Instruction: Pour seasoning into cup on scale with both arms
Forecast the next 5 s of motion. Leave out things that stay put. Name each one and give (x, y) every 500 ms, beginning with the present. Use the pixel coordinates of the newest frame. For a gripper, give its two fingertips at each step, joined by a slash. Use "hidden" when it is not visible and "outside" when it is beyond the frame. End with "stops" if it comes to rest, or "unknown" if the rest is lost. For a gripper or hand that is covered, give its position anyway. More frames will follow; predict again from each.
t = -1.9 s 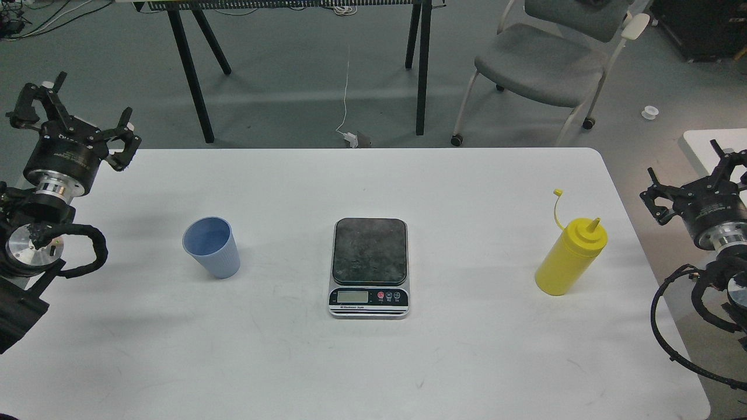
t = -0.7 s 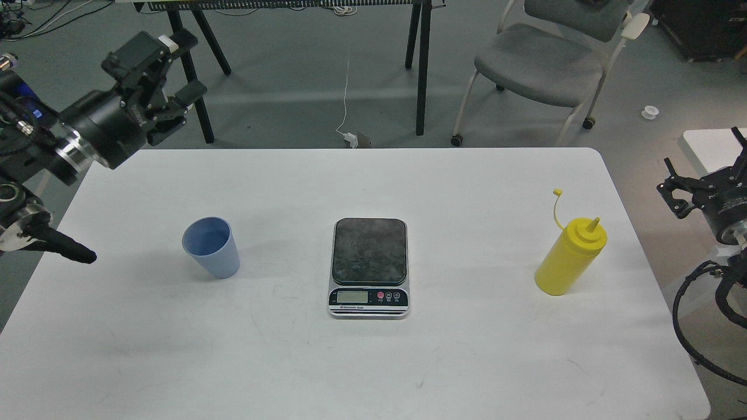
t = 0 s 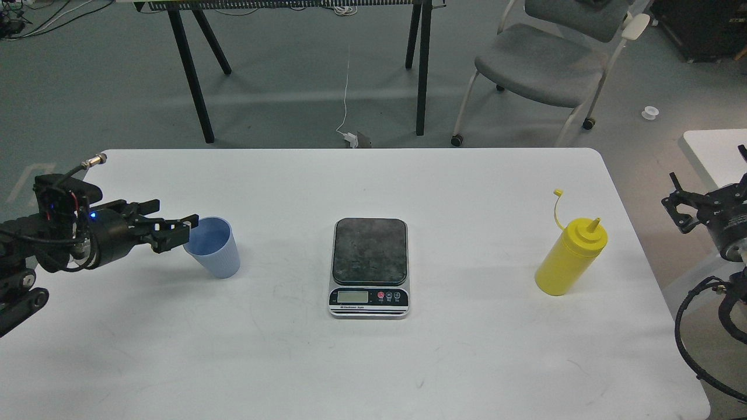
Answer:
blue plastic cup: (212, 247) (212, 247) (223, 244) (308, 232) (359, 228) (363, 232) stops
robot's left gripper: (197, 218)/(163, 204) (201, 237)/(193, 233) (207, 229)/(206, 229) (304, 193)/(303, 193) (357, 207)/(356, 206) (356, 216)/(348, 209) (381, 162)/(349, 155) outside/(278, 5) outside outside outside
robot's right gripper: (741, 147)/(677, 171) (745, 146)/(680, 170) (746, 155)/(682, 179) outside/(690, 180) outside/(691, 179) outside/(691, 179) outside/(705, 188) outside/(704, 235) (712, 283)/(653, 306) (607, 307)/(554, 324) (602, 273)/(549, 286)

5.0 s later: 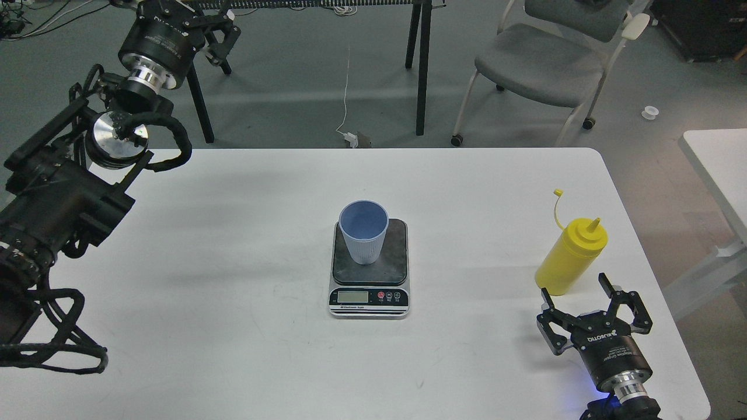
yellow squeeze bottle: (571, 257) (571, 257) (571, 257) (575, 250) (575, 245) (583, 227) (538, 171) (492, 115) (393, 132) (374, 140) (381, 151)
robot's left gripper: outside outside/(228, 5) outside/(226, 7) outside/(227, 7) outside/(228, 12) outside/(211, 14) outside/(211, 16) outside/(209, 19) outside/(208, 23) outside/(209, 26) outside/(210, 31)
robot's right gripper: (602, 274)/(548, 286) (610, 274)/(556, 283) (604, 257)/(552, 266) (605, 233)/(555, 242) (587, 223)/(557, 229) (594, 197)/(569, 202) (562, 90)/(538, 110) (470, 82)/(465, 100) (363, 123)/(374, 130) (338, 143)/(353, 142) (350, 158)/(365, 153)

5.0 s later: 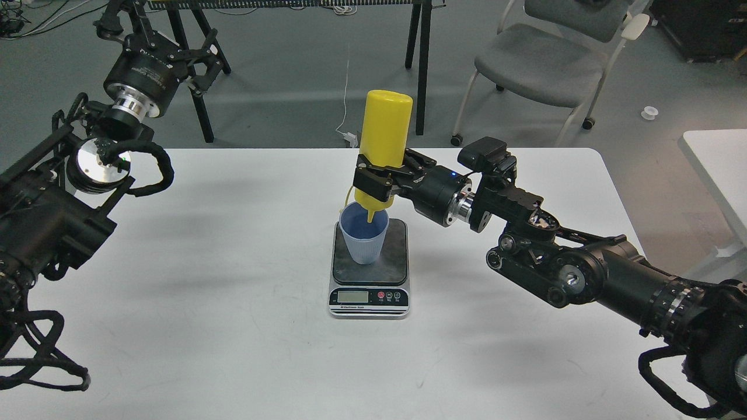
yellow squeeze bottle: (382, 152) (415, 117) (494, 80) (547, 114) (582, 163) (582, 200) (585, 225) (574, 242) (568, 244) stops
robot's left gripper: outside/(210, 31) outside/(205, 30) outside/(212, 26) outside/(213, 26) outside/(218, 24) outside/(219, 28) outside/(231, 28) stops
robot's right gripper: (350, 158)/(365, 153) (361, 138)/(376, 134) (467, 58)/(469, 74) (552, 82)/(534, 103) (581, 143)/(557, 158) (576, 178)/(552, 186) (596, 195)/(572, 201) (577, 224)/(553, 229) (574, 222)/(546, 228) (580, 223)/(544, 230) (585, 223)/(541, 232)

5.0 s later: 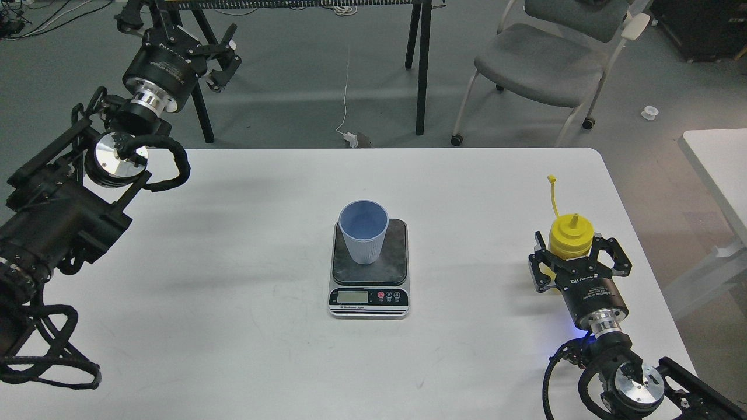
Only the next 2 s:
yellow squeeze bottle: (567, 250) (568, 251) (571, 255) (576, 259) (581, 262)
robot's right gripper: (585, 223)/(541, 232) (589, 225)/(540, 234) (592, 232)/(542, 241) (606, 258)/(555, 265) (675, 263)/(616, 276)

